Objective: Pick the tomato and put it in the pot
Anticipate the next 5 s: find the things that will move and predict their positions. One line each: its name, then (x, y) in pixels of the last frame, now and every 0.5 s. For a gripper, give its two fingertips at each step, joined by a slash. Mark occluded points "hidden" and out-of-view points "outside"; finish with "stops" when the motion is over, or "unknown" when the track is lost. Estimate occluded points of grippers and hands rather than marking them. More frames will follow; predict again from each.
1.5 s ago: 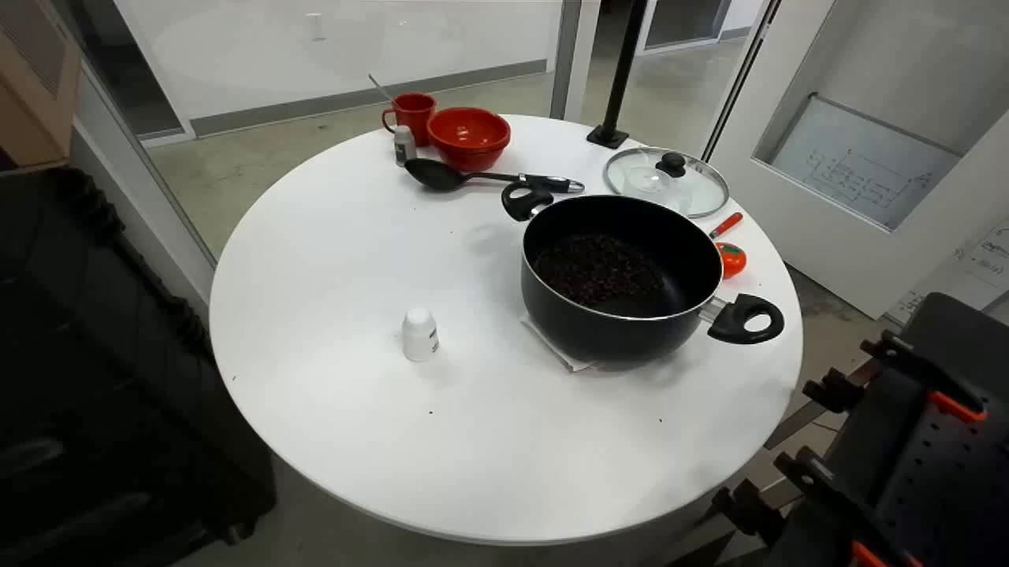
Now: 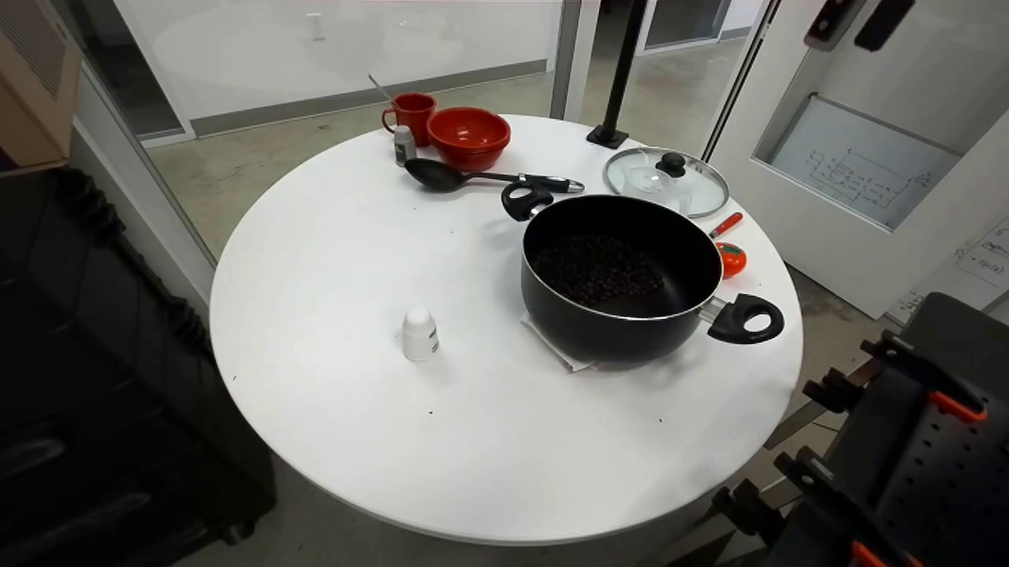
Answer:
gripper: (862, 47)/(815, 50) (834, 149)/(782, 157) (824, 184)/(774, 196) (807, 188)/(766, 211) (782, 198)/(738, 215) (765, 234)/(721, 244) (771, 238)/(727, 246) (759, 237)/(716, 245) (753, 235)/(710, 246) (750, 245)/(709, 258) (742, 252)/(714, 261)

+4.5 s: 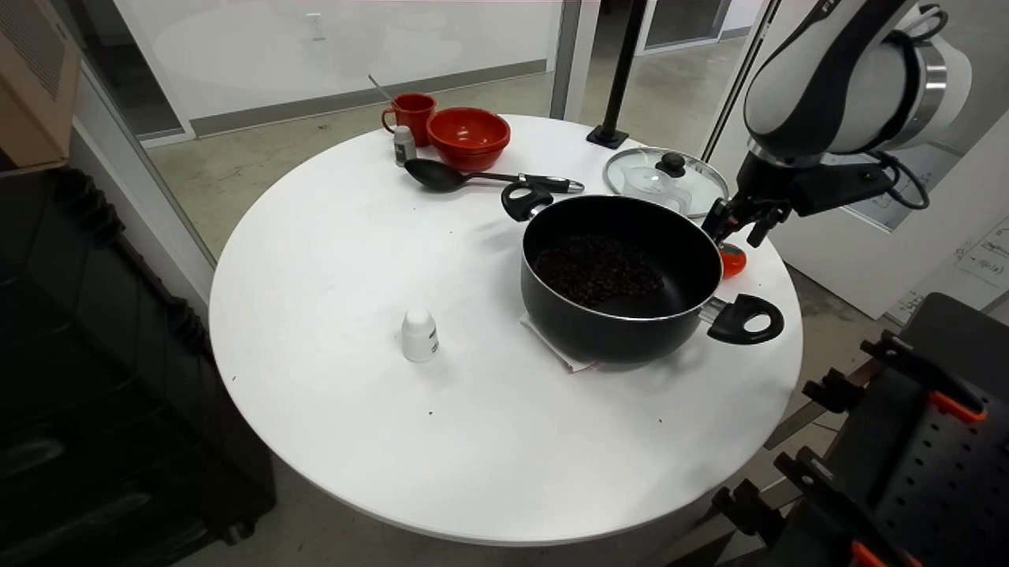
red tomato: (727, 260) (730, 258) (736, 213) (742, 165) (743, 106) (688, 116) (654, 153) (650, 226) (651, 258) (652, 281) (642, 290)
gripper: (750, 245)/(709, 257) (742, 253)/(714, 262) (732, 250)/(705, 258) (739, 186)/(710, 191) (755, 101)/(725, 105) (696, 86)/(668, 92) (661, 151)/(632, 161) (661, 217)/(634, 231) (657, 243)/(635, 264) (657, 268)/(638, 293) (658, 265)/(633, 297)

